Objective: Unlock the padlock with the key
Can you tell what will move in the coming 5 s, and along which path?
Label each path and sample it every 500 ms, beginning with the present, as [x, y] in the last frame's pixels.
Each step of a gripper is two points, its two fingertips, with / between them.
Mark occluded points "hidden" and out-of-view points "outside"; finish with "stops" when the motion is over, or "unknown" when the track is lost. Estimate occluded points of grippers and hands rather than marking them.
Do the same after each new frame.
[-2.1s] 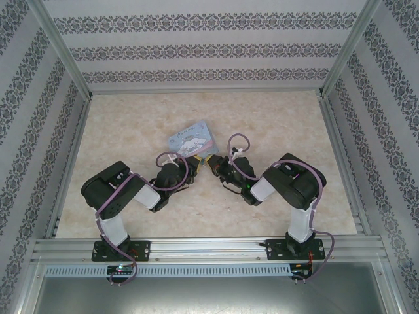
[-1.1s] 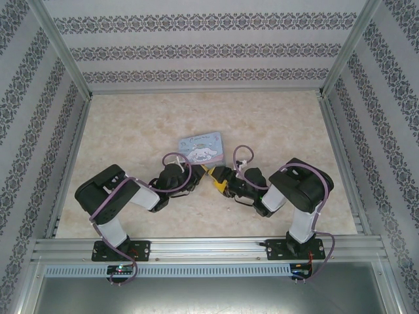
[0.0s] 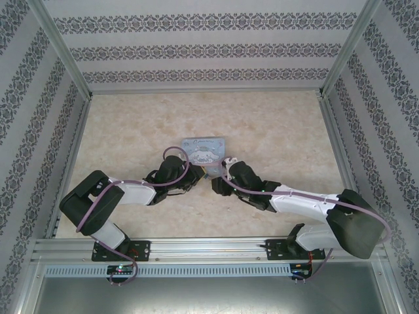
robot's left gripper: [205, 173]/[205, 172] [205, 174]/[205, 173] [205, 174]/[206, 173] [204, 174]/[205, 173] [204, 174]/[205, 173] [198, 179]/[206, 172] [188, 179]/[201, 171] [182, 173]/[196, 164] [177, 170]/[192, 160] [176, 166]/[191, 155] [176, 166]/[191, 155]
robot's right gripper: [213, 181]/[220, 180] [211, 188]/[218, 184] [206, 182]/[212, 178] [208, 180]/[209, 180] [213, 172]/[219, 170] [207, 173]/[218, 172] [204, 175]/[214, 174] [205, 170]/[215, 171] [205, 172]/[216, 171] [207, 181]/[218, 178] [205, 179]/[216, 174]

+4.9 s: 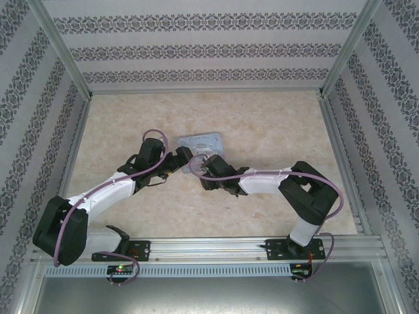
small blue padlock: hidden hidden hidden [206, 167] [207, 167] [209, 164] [211, 161] [219, 157] [244, 169] stops
robot's left gripper: [176, 166]/[191, 156] [176, 166]/[191, 156] [175, 164]/[191, 154] [170, 163]/[189, 156] [169, 164]/[189, 158] [170, 165]/[190, 158] [172, 164]/[192, 158] [174, 164]/[194, 157] [173, 165]/[193, 158] [170, 165]/[190, 158] [147, 148]/[171, 141]
robot's right gripper: [205, 179]/[217, 174] [207, 177]/[214, 174] [211, 176]/[212, 176] [210, 178]/[211, 177] [208, 178]/[209, 178] [207, 175]/[208, 176] [207, 170]/[208, 171] [215, 159]/[215, 159] [235, 169]/[236, 169] [256, 163]/[262, 174] [277, 144]/[290, 159]

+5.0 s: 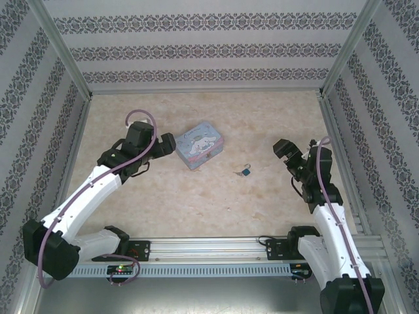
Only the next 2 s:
robot's left gripper: [147, 147]/[170, 141] [121, 147]/[147, 144] [110, 148]/[135, 144] [115, 149]/[139, 146] [119, 150]/[142, 148]
robot's right gripper: [277, 144]/[290, 159] [291, 141]/[311, 154] [285, 140]/[307, 147] [274, 151]/[297, 153] [277, 140]/[299, 142]

